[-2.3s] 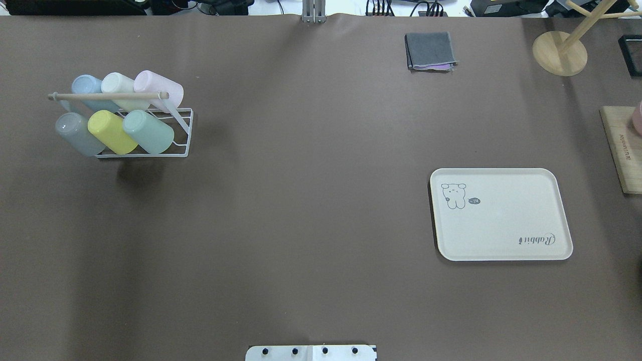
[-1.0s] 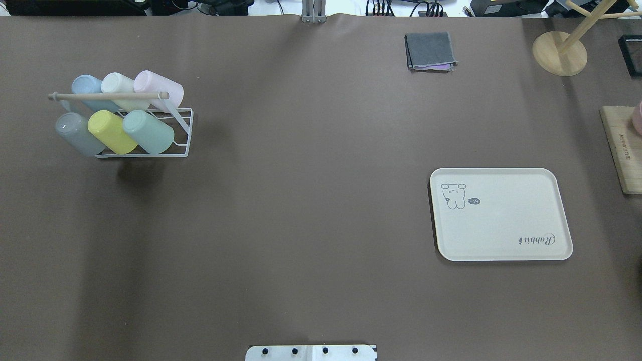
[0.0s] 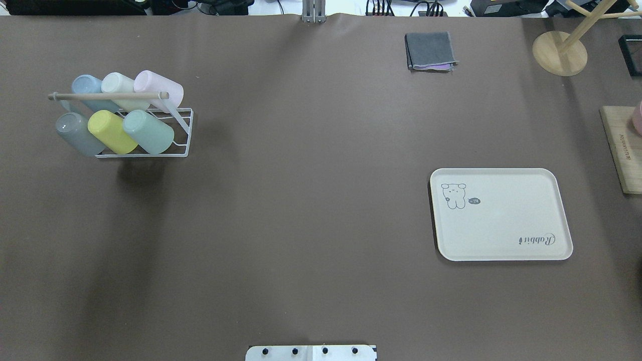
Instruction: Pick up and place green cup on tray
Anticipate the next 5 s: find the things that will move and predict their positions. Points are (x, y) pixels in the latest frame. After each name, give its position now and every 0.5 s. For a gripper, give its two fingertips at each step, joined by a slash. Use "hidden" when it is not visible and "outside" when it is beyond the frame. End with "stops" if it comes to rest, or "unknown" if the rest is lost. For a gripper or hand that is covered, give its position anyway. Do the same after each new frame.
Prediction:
robot's left gripper: outside outside outside (34, 132)/(67, 165) (73, 151)/(95, 195) (102, 118)/(101, 164) (139, 98)/(122, 139) (171, 101)/(143, 131) (182, 116)/(152, 144) (174, 125)/(144, 154) (175, 128)/(144, 154)
robot's right gripper: outside outside outside (607, 142)/outside (580, 183)/(614, 189) (570, 202)/(602, 206) (555, 209)/(586, 212) (544, 210)/(570, 212) (546, 211)/(567, 213) stops

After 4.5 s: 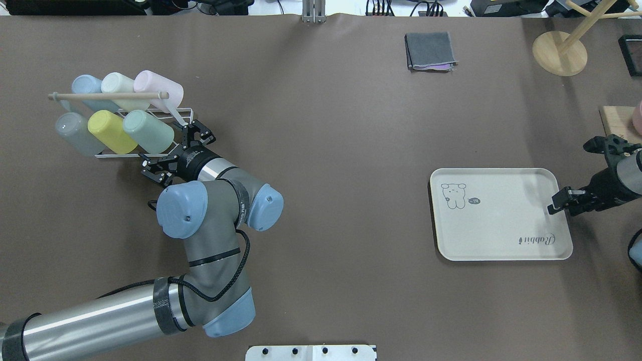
green cup: (148, 131) (148, 131) (148, 131) (148, 131) (148, 131) (148, 130) (148, 128) (147, 126) (148, 123) (154, 120) (159, 117)
white rabbit tray: (500, 214) (500, 214) (499, 213) (498, 212) (499, 210) (501, 189) (502, 165) (468, 147) (394, 130) (363, 136) (331, 143)
robot's left gripper: (174, 125)/(144, 154) (175, 128)/(144, 154) (172, 124)/(140, 149) (169, 120)/(136, 144) (167, 116)/(134, 140) (165, 112)/(132, 136) (161, 108)/(129, 132) (156, 107)/(127, 129) (154, 106)/(130, 124) (144, 95)/(118, 114) (151, 93)/(128, 118)
robot's right gripper: (548, 212)/(569, 214) (550, 213)/(566, 214) (551, 214)/(566, 215) (551, 214)/(565, 215) (559, 214)/(560, 214) (569, 194)/(570, 194) (558, 163)/(559, 163) (500, 131)/(501, 131) (457, 128)/(458, 128) (422, 142)/(423, 142) (389, 143)/(390, 144)

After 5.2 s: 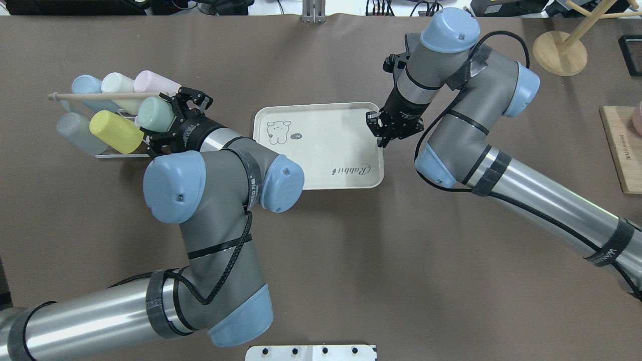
green cup: (162, 116) (218, 125) hidden hidden (317, 97) (314, 104) (311, 114) (311, 123) (311, 132) (311, 138) (312, 138)
white rabbit tray: (318, 145) (313, 154) (310, 162) stops
robot's left gripper: (166, 100)/(151, 130) (201, 133)/(215, 162) (218, 145)/(244, 163) (247, 138)/(275, 148) (292, 110)/(320, 118) (297, 114)/(324, 121) (301, 125)/(327, 131) (299, 136)/(324, 140) (298, 143)/(324, 146) stops
robot's right gripper: (379, 146)/(380, 146) (369, 154)/(371, 154) (368, 155)/(376, 155) (381, 130)/(416, 134) (461, 96)/(497, 103) (546, 85)/(585, 85) outside outside outside outside outside

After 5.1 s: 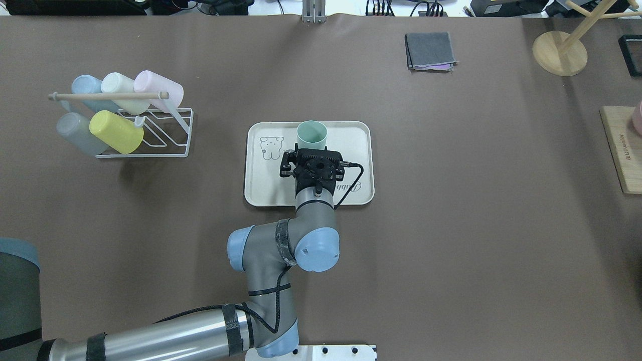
green cup: (312, 138) (313, 140) (313, 143) (312, 146) (312, 148) hidden hidden (313, 158) stops
robot's left gripper: (300, 146)/(325, 149) (301, 148)/(326, 150) (301, 151)/(326, 152) (300, 153)/(327, 155) (296, 157)/(331, 159) (295, 152)/(331, 154) (295, 145)/(333, 150) (293, 110)/(334, 121) (237, 66)/(276, 80) (124, 38)/(163, 55) outside/(32, 47)

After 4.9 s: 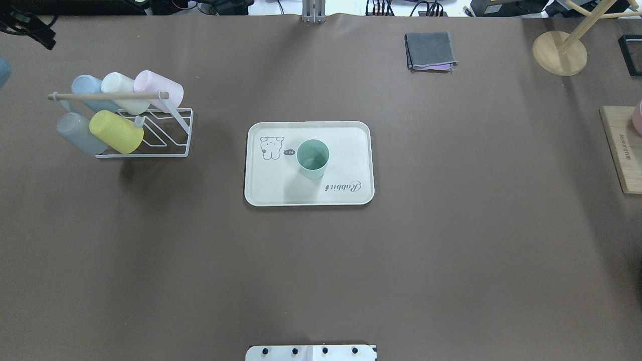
robot's left gripper: (10, 28)/(52, 47) outside outside outside outside outside outside outside outside outside outside

